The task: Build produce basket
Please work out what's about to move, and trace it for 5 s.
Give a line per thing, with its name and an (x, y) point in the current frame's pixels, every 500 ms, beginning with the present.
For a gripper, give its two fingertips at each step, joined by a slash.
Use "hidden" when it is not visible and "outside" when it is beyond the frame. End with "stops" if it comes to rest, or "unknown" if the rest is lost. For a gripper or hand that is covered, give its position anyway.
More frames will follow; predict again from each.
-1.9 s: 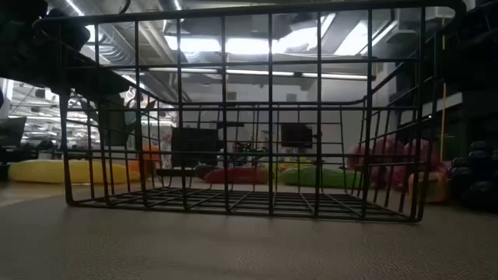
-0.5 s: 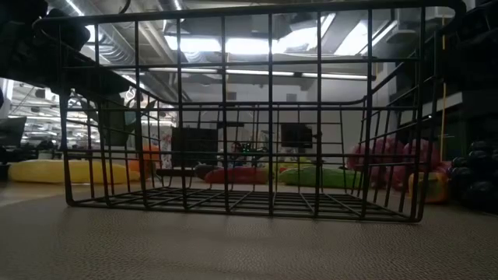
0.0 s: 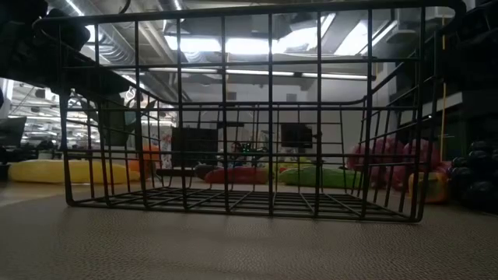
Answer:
black wire basket: (249, 111) (249, 111) (249, 111) (249, 111) (249, 111) (249, 111) (257, 114) (261, 115) stops
robot's right gripper: (426, 66)/(401, 75) (426, 61)/(401, 67) (424, 42)/(399, 58) outside/(375, 17) (329, 62)/(317, 75) (314, 100)/(313, 100) (316, 126)/(316, 126) (315, 37)/(314, 38) outside outside (377, 4)/(377, 5)

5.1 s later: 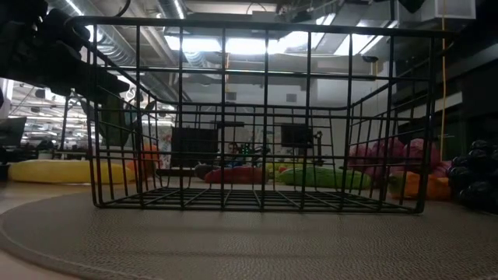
robot's left gripper: (128, 88)/(117, 82) (128, 88)/(117, 82) (128, 88)/(117, 82) (131, 82)/(121, 76) (131, 83)/(122, 75) (127, 85)/(119, 69) stops
robot's right gripper: (377, 1)/(377, 3) outside/(364, 0) (357, 11)/(357, 12) (355, 15)/(355, 16) (381, 14)/(380, 16) (415, 63)/(415, 64) (442, 104)/(441, 105) (442, 106)/(441, 106) (446, 103)/(443, 108) stops

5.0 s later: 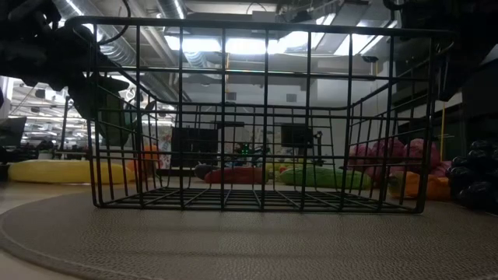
yellow banana: (74, 172) (74, 172) (74, 172) (74, 172) (74, 172) (74, 172) (74, 172) (75, 172) (79, 172) (83, 172) (86, 172)
robot's left gripper: (128, 86)/(121, 71) (128, 85)/(121, 71) (128, 85)/(121, 71) (128, 85)/(121, 71) (128, 85)/(121, 71) (128, 85)/(121, 71) (135, 66)/(129, 53) (78, 112)/(76, 105) (81, 138)/(74, 134) (82, 160)/(75, 161) (91, 162)/(85, 166)
robot's right gripper: (447, 103)/(443, 109) (447, 103)/(444, 109) (475, 97)/(469, 107) (476, 97)/(469, 107) (475, 96)/(467, 106) outside outside outside outside outside outside

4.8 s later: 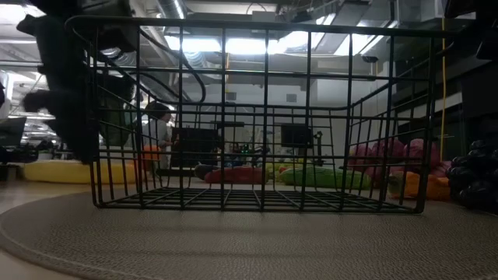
yellow banana: (86, 172) (87, 172) (88, 172) (88, 172) (82, 172) (86, 163) (128, 121) (171, 78) (200, 90) (226, 116) (252, 141)
robot's left gripper: (87, 164)/(81, 166) (99, 159)/(95, 162) (104, 151)/(102, 154) (103, 155)/(97, 160) (99, 174)/(92, 182) (96, 177)/(93, 180) (144, 131)/(144, 132) (199, 75)/(202, 74) outside (269, 12)/outside (266, 20)/outside

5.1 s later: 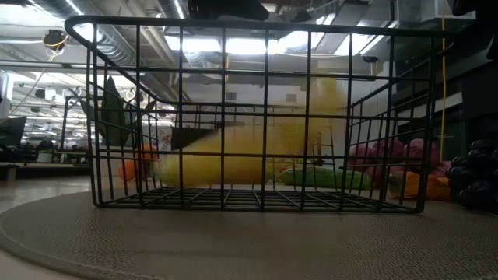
yellow banana: (257, 146) (267, 165) (272, 180) stops
robot's left gripper: (267, 22)/outside (268, 26)/outside (268, 22)/outside outside (214, 28)/(221, 24) (203, 74)/(212, 71) (207, 118)/(214, 115) (206, 148)/(210, 148) (215, 155)/(216, 156) (211, 166)/(213, 167) (209, 166)/(209, 168)
robot's right gripper: outside outside outside outside (433, 71)/(432, 81) (391, 66)/(395, 72) (384, 67)/(389, 72) stops

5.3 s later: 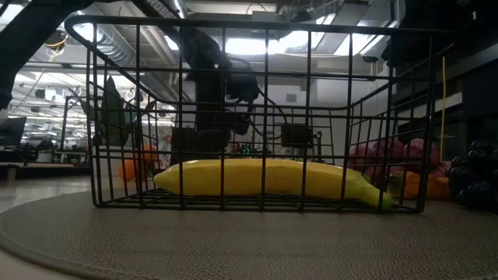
dark purple eggplant: hidden hidden hidden (241, 111) (240, 79) (244, 40) (252, 34) (261, 27) (236, 71) (212, 115) (198, 142)
robot's left gripper: (209, 173)/(211, 177) (209, 175)/(211, 178) (210, 170)/(213, 172) (223, 112)/(225, 113) (204, 82)/(204, 82) (204, 50)/(201, 46) (217, 45)/(215, 40) (229, 44)/(228, 37) stops

